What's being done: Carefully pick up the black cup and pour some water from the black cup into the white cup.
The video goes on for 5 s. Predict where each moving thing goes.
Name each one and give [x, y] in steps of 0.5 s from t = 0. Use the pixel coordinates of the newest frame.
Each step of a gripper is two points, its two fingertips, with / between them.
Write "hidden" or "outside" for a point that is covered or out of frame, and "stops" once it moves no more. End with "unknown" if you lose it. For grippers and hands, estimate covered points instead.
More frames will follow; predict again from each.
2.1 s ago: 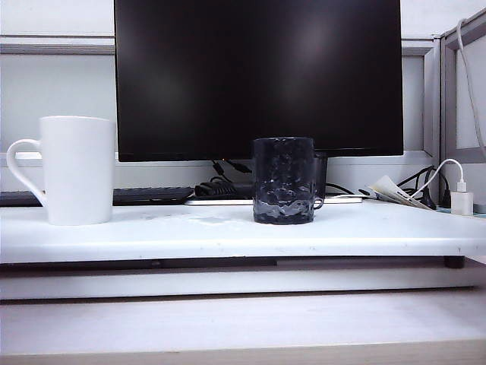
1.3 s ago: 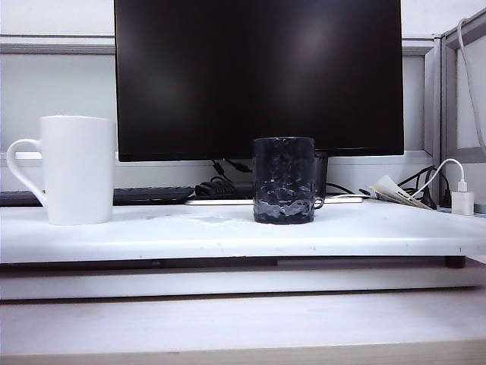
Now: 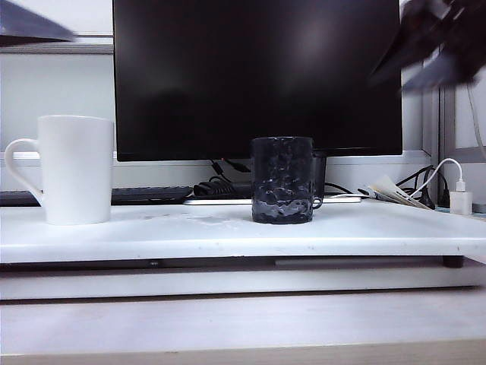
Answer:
black textured cup: [286, 180] [286, 180] [286, 180] [286, 180] [297, 180] [296, 148] [257, 11] [175, 43] [156, 92] [141, 95] [137, 88]
robot's left gripper: [78, 37]/outside [104, 75]/[156, 43] [103, 74]/[155, 43] [101, 83]/[153, 53] [97, 86]/[150, 58] [70, 76]/[129, 59] [32, 1]/outside outside/[48, 20] [19, 100]/[65, 71] [25, 109]/[70, 78] [26, 118]/[72, 86]
robot's right gripper: [366, 81]/[396, 95] [329, 149]/[357, 155] [312, 180]/[340, 183] [306, 187]/[330, 190] [317, 187]/[318, 188] [317, 165]/[318, 165] [286, 2]/[287, 3] [209, 61]/[210, 62] [183, 96]/[184, 96] [159, 81]/[161, 80] [159, 66]/[160, 65]

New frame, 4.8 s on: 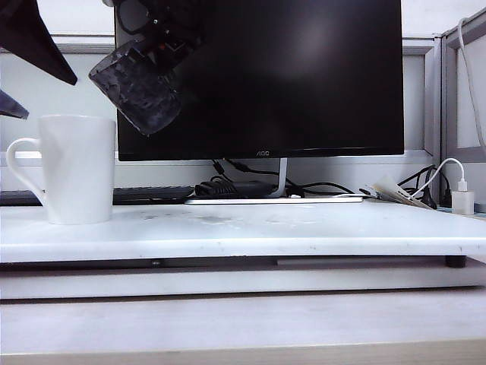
black textured cup: [137, 87] [138, 88] [133, 83] [128, 78] [131, 78] [126, 74] [124, 71] [124, 68] [122, 63] [118, 60] [140, 20]
robot's left gripper: [27, 117]/[73, 84] [18, 119]/[66, 93] [11, 119]/[61, 98] [10, 118]/[59, 99] [10, 118]/[59, 99] [10, 118]/[59, 99] [10, 118]/[59, 99] [10, 118]/[59, 99] [7, 119]/[57, 101] [7, 119]/[57, 101] [4, 109]/[55, 88]
robot's right gripper: [159, 71]/[160, 70] [156, 60]/[157, 58] [150, 55]/[151, 54] [139, 51]/[139, 49] [139, 50]/[139, 48] [136, 44]/[136, 43] [130, 40]/[131, 38] [119, 37]/[120, 35] [119, 30]/[119, 29] [119, 27]/[120, 25] [141, 5]/[142, 4]

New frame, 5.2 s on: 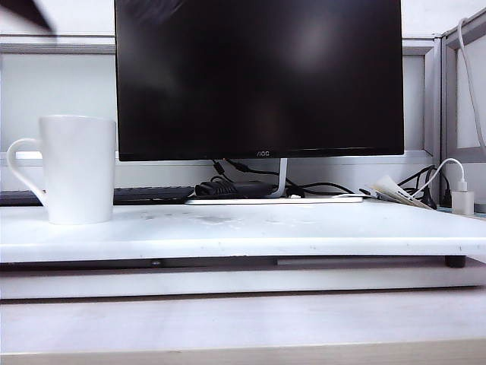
black textured cup: [152, 2] hidden [363, 11] [296, 107] [286, 158] [304, 166] [301, 177] [297, 179] [281, 179] stops
robot's left gripper: [1, 62]/[52, 36] outside outside outside outside outside outside outside outside outside outside
robot's right gripper: outside outside outside [326, 119]/[328, 120] [320, 170]/[322, 171] [334, 177]/[336, 178] [330, 188]/[332, 189] [330, 188]/[332, 189] [314, 177]/[345, 182] outside outside

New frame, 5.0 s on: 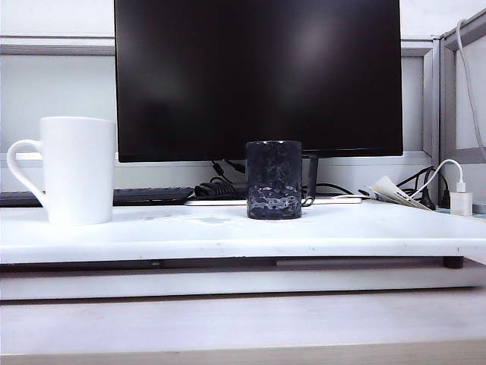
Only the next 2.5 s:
robot's right gripper: outside [484, 43]/outside outside outside outside outside

